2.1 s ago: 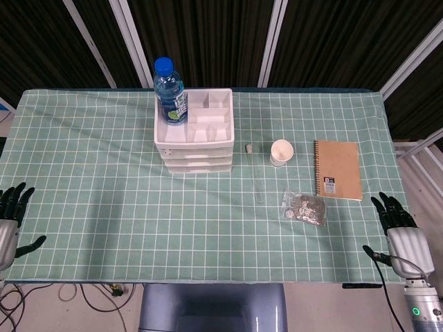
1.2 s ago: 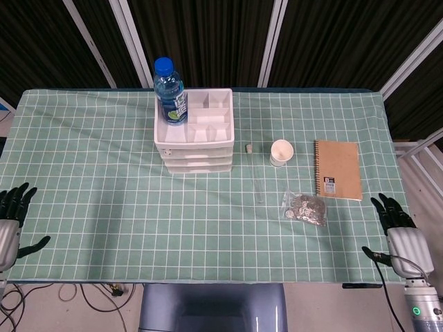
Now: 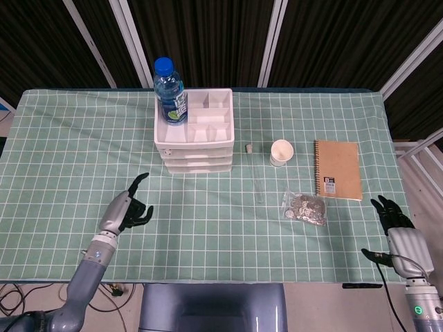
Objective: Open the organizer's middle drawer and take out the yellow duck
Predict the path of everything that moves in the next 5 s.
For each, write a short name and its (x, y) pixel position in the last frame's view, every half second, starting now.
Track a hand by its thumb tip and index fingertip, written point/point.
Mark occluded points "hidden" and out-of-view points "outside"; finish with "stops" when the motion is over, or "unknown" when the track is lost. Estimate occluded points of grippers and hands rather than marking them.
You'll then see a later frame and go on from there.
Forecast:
left robot hand: (152, 207)/(148, 174) (188, 201)/(183, 172) (205, 197)/(199, 169) (212, 193)/(206, 166) (214, 189)/(206, 163) (217, 187)/(208, 163) (220, 186)/(212, 163) (222, 192)/(217, 169) (220, 198)/(218, 175) (211, 200)/(214, 175) (194, 187)/(200, 162)

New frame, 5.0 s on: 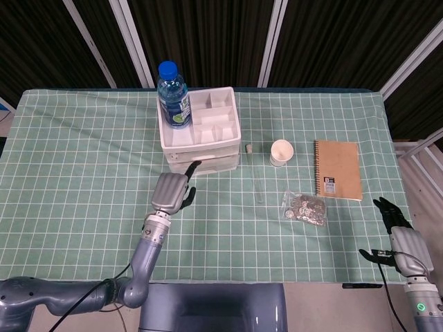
yellow duck: hidden hidden hidden hidden hidden hidden (199, 162) (198, 168) (197, 174) (197, 179) (198, 183)
clear middle drawer: (202, 150) (202, 150) (202, 150) (202, 151) (200, 152) (198, 154) (199, 161) (198, 167) (197, 174) (198, 178) (199, 182)
small brass bell: hidden hidden hidden hidden hidden hidden (174, 161) (174, 167) (174, 172) (174, 177) (174, 181)
yellow candy packet: hidden hidden hidden hidden hidden hidden hidden (215, 158) (215, 164) (215, 167) (215, 170)
left robot hand: (194, 187)/(200, 162) (189, 185)/(194, 162) (188, 187)/(192, 164) (178, 180)/(181, 167) (168, 178)/(172, 166) (165, 180)/(169, 168) (166, 187)/(170, 175) (165, 194)/(170, 182) (164, 199)/(168, 188) (163, 204)/(169, 193) (164, 209)/(169, 198)

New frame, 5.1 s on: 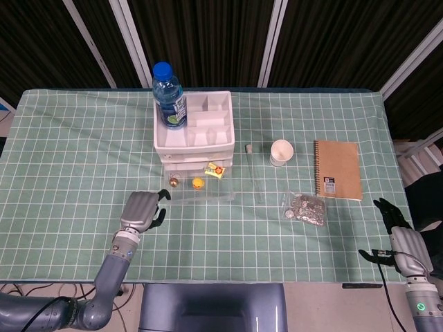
yellow duck: (198, 183) (199, 184) (199, 184) (199, 184) (199, 184) hidden hidden hidden hidden hidden (199, 220)
left robot hand: (164, 210)/(170, 199) (170, 219)/(174, 187) (182, 200)/(192, 173) (190, 191)/(203, 168) (194, 189)/(208, 171) (195, 189)/(209, 172) (195, 188)/(208, 174) (195, 187)/(205, 178) (195, 187)/(204, 180) (200, 189)/(210, 181) (197, 211)/(209, 200)

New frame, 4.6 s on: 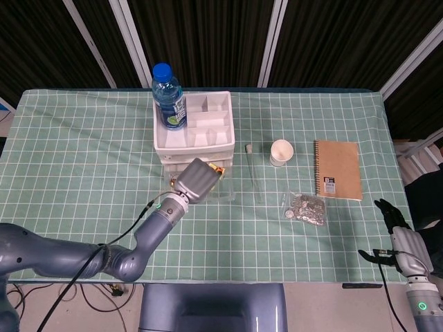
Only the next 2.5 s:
yellow duck: hidden (199, 220) hidden (172, 239) stops
left robot hand: (201, 189)/(211, 181) (196, 217)/(209, 205) (180, 232)/(192, 219) (171, 239)/(186, 225) (166, 243)/(184, 221) (131, 242)/(142, 203)

